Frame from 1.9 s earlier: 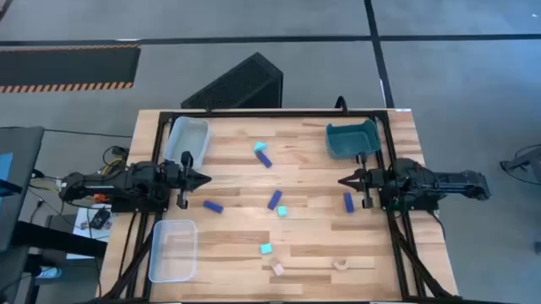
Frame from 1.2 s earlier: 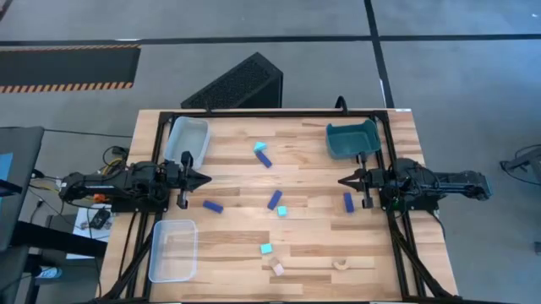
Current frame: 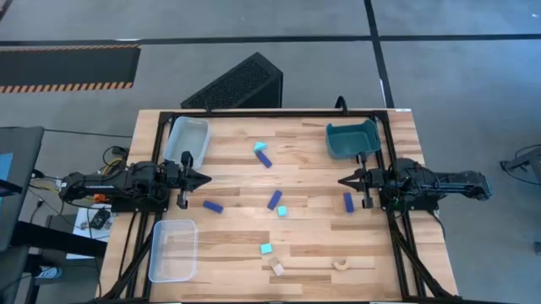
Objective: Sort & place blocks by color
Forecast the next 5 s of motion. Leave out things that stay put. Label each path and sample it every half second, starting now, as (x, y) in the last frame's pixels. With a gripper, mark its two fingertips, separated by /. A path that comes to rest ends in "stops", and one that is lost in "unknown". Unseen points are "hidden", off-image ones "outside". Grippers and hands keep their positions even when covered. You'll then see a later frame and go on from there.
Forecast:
robot's left gripper: (212, 180)/(212, 180) (207, 158)/(207, 158) (199, 144)/(199, 144) (202, 147)/(202, 147) (202, 148)/(204, 151) (213, 145)/(217, 150) (241, 136)/(248, 141) (258, 138)/(266, 145) (260, 132)/(268, 140) (254, 138)/(262, 146) (250, 139)/(257, 147)
robot's right gripper: (338, 183)/(338, 181) (338, 183)/(338, 181) (337, 176)/(337, 174) (339, 169)/(339, 167) (346, 143)/(346, 142) (329, 147)/(329, 147) (329, 156)/(329, 156) (329, 155)/(332, 151) (331, 156)/(338, 153) (331, 153)/(339, 149) (331, 152)/(339, 148)

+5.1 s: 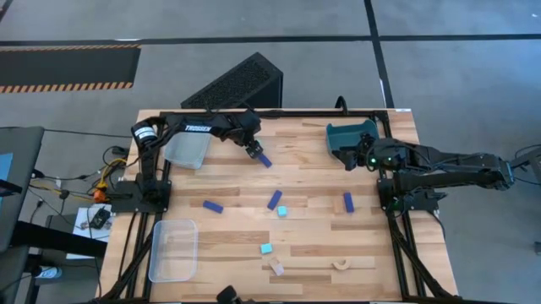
turquoise triangular block: hidden (274, 135) (294, 129) (314, 127) (322, 131) (330, 135) (312, 135) (307, 133) hidden hidden (313, 136)
robot's left gripper: (250, 139)/(256, 146) (260, 139)/(262, 142) (294, 126)/(296, 130) (324, 127)/(326, 131) (336, 130)/(339, 134) (330, 130)/(334, 136) (332, 128)/(334, 133) (309, 119)/(314, 125) (305, 123)/(312, 130) (306, 126)/(311, 134) (311, 134)/(314, 142)
robot's right gripper: (331, 151)/(339, 148) (330, 149)/(335, 145) (339, 144)/(345, 138) (347, 146)/(353, 139) (348, 142)/(354, 136) (346, 142)/(352, 136) (339, 143)/(346, 137) (338, 136)/(346, 131) (335, 131)/(343, 128) stops

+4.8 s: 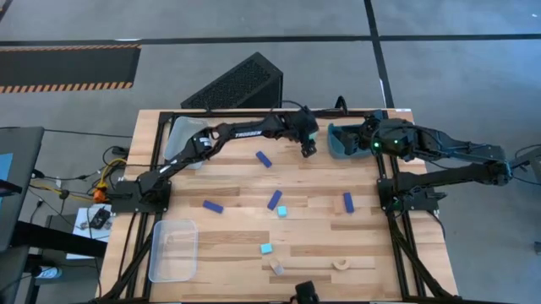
robot's left gripper: (311, 133)/(314, 142) (312, 136)/(313, 140) (310, 146)/(310, 146) (309, 153)/(309, 155) (317, 144)/(322, 153) (318, 141)/(324, 151) (321, 131)/(326, 137) (327, 126)/(327, 127) (321, 131)/(321, 131) (315, 113)/(315, 113) (296, 81)/(296, 81)
robot's right gripper: (331, 132)/(341, 128) (331, 132)/(341, 128) (331, 132)/(341, 128) (330, 136)/(339, 130) (331, 136)/(339, 130) (330, 137)/(339, 132) (331, 139)/(340, 133) (331, 138)/(340, 133) (332, 138)/(340, 133) (331, 134)/(342, 131) (321, 127)/(321, 126)

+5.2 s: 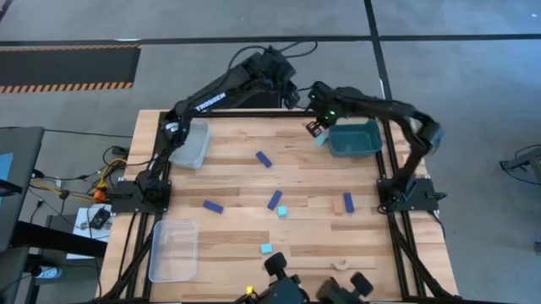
turquoise triangular block: (320, 139) (320, 139) (313, 149) (313, 149) (313, 149) (313, 149) hidden hidden hidden hidden (345, 116)
robot's left gripper: (296, 88)/(296, 88) (296, 88)/(296, 88) (295, 88)/(295, 88) (281, 102)/(281, 102) (296, 117)/(299, 121) (304, 133)/(312, 139) (310, 135)/(318, 142) (307, 141)/(315, 146) (306, 142)/(312, 146) (310, 146)/(313, 149) (342, 115)/(346, 120)
robot's right gripper: (319, 125)/(319, 125) (322, 134)/(322, 134) (310, 144)/(310, 144) (305, 134)/(305, 134) (324, 134)/(324, 134) (330, 146)/(331, 145) (333, 159)/(336, 157) (340, 155)/(342, 154) (341, 165)/(343, 163) (342, 168)/(344, 166) (346, 160)/(348, 158)

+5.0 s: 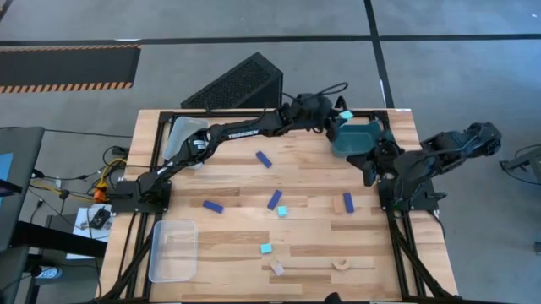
turquoise triangular block: (345, 116) (344, 127) hidden hidden hidden hidden (366, 147) stops
robot's left gripper: (342, 115)/(346, 120) (342, 124)/(346, 130) (338, 121)/(343, 127) (313, 132)/(315, 136) (289, 162)/(290, 166) (294, 172)/(295, 177) (279, 184)/(281, 196) (279, 191)/(280, 205) (282, 201)/(283, 214) (280, 204)/(281, 217) (281, 205)/(282, 217)
robot's right gripper: (346, 160)/(348, 158) (346, 154)/(348, 153) (346, 143)/(348, 142) (347, 136)/(349, 135) (341, 131)/(343, 128) (315, 165)/(316, 163) (309, 192)/(310, 190) (304, 194)/(305, 192) (307, 186)/(308, 184) stops

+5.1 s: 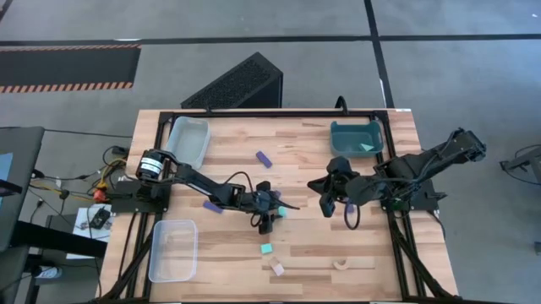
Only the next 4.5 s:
turquoise cube: (281, 211) (288, 209) (299, 175) (310, 142) (308, 119) (331, 115) (336, 120) (340, 128) (340, 129) hidden
robot's left gripper: (281, 206)/(282, 216) (289, 205)/(290, 211) (306, 177)/(307, 183) (310, 140)/(312, 146) (308, 119)/(310, 125) (332, 110)/(332, 115) (336, 117)/(337, 121) (341, 124)/(343, 129) (342, 126)/(345, 134) (344, 113)/(347, 120)
robot's right gripper: (307, 187)/(308, 185) (319, 186)/(320, 185) (341, 175)/(342, 174) (343, 165)/(343, 164) (345, 141)/(346, 140) (344, 129)/(345, 128) (345, 121)/(346, 121) (342, 121)/(344, 121) (342, 125)/(343, 125) (344, 129)/(345, 128)

